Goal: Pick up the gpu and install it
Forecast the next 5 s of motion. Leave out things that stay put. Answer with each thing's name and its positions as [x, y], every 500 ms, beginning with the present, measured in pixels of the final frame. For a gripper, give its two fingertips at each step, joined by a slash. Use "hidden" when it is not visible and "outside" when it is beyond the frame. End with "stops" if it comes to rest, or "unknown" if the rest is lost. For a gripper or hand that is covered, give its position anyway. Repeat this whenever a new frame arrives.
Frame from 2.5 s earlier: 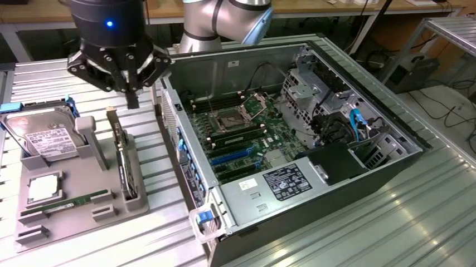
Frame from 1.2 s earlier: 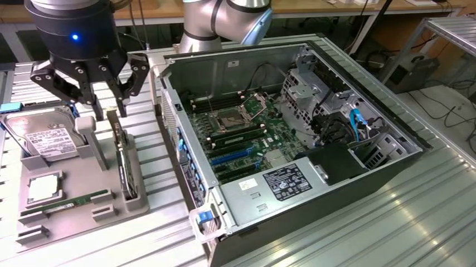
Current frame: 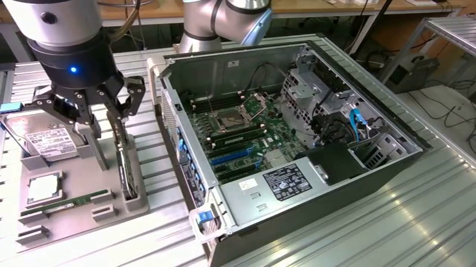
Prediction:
gripper: [123, 132]/[101, 136] [125, 139]/[104, 142] [126, 143]/[105, 147] [128, 147]/[107, 150] [129, 150]/[109, 153] [130, 153]/[110, 156] [131, 156]/[112, 160] [132, 159]/[113, 163] stops

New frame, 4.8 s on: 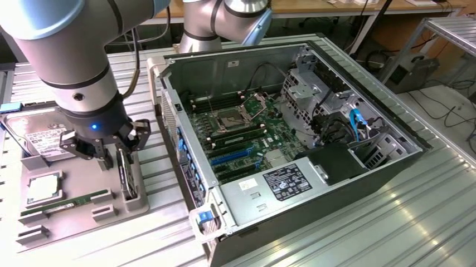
graphics card: [123, 158] [123, 158] [123, 158] [122, 159] [122, 158] [122, 158] [122, 158] [123, 157] [122, 155] [120, 150] [118, 146]
gripper: [131, 162]/[113, 166] [132, 162]/[114, 166] [131, 162]/[114, 166] [128, 163]/[118, 165] [127, 163]/[118, 165] [127, 163]/[118, 165] [127, 163]/[118, 165] [127, 162]/[117, 164] [126, 159]/[117, 162] [125, 154]/[115, 157] [123, 145]/[113, 148]

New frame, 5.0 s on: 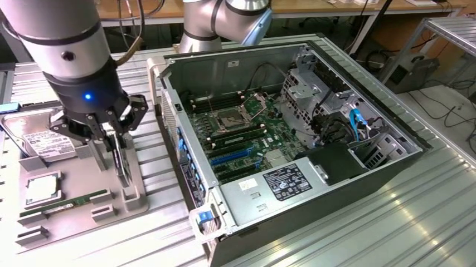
graphics card: [118, 146] [121, 136] [125, 126] [128, 115] [132, 105] [146, 98] [163, 92] [185, 89] [202, 87] [218, 87] [231, 88]
gripper: [123, 145]/[113, 148] [122, 137]/[112, 140] [125, 123]/[113, 126] [131, 110]/[119, 113] [137, 99]/[125, 102] [149, 89]/[136, 92] [167, 84]/[155, 86] [189, 80]/[178, 82] [207, 77]/[196, 79] [221, 77]/[211, 79] [234, 80]/[225, 81]

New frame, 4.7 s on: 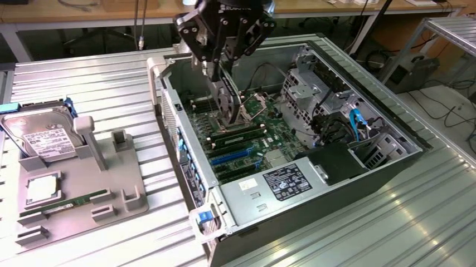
graphics card: [222, 87] [237, 88] [248, 90] [258, 93] [262, 94] [263, 95] [263, 95] [262, 95] [261, 94] stops
gripper: [226, 78]/[216, 80] [239, 81]/[230, 82] [254, 84]/[245, 85] [265, 87]/[257, 88] [268, 88]/[260, 90] stops

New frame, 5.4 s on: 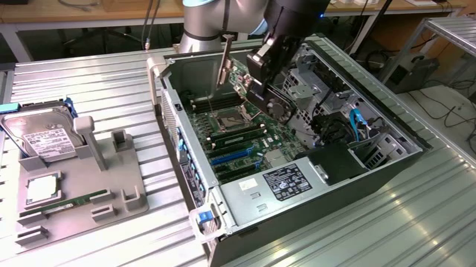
graphics card: [257, 93] [256, 93] [255, 93] [254, 94] [253, 97] [252, 100] [253, 101] [253, 103] [253, 105] [250, 110] [247, 114]
gripper: [264, 89]/[259, 93] [264, 90]/[259, 94] [263, 90]/[259, 95] [262, 91]/[260, 97] [261, 93]/[260, 99] [260, 96]/[261, 102] [259, 97]/[262, 103] [259, 98]/[263, 104] [259, 99]/[263, 105] [254, 103]/[258, 109] [251, 107]/[255, 114]

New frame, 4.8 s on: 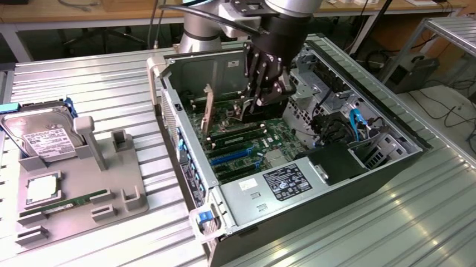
graphics card: [248, 112] [245, 117] [243, 121] [241, 126] [240, 129] [239, 132] [237, 135] [237, 139] [235, 141] stops
gripper: [252, 106]/[255, 112] [250, 111]/[254, 117] [248, 116]/[252, 122] [246, 120]/[249, 127] [245, 124]/[248, 130] [244, 128]/[247, 134] [243, 132]/[246, 138] [242, 135]/[245, 141] [240, 137]/[243, 143] stops

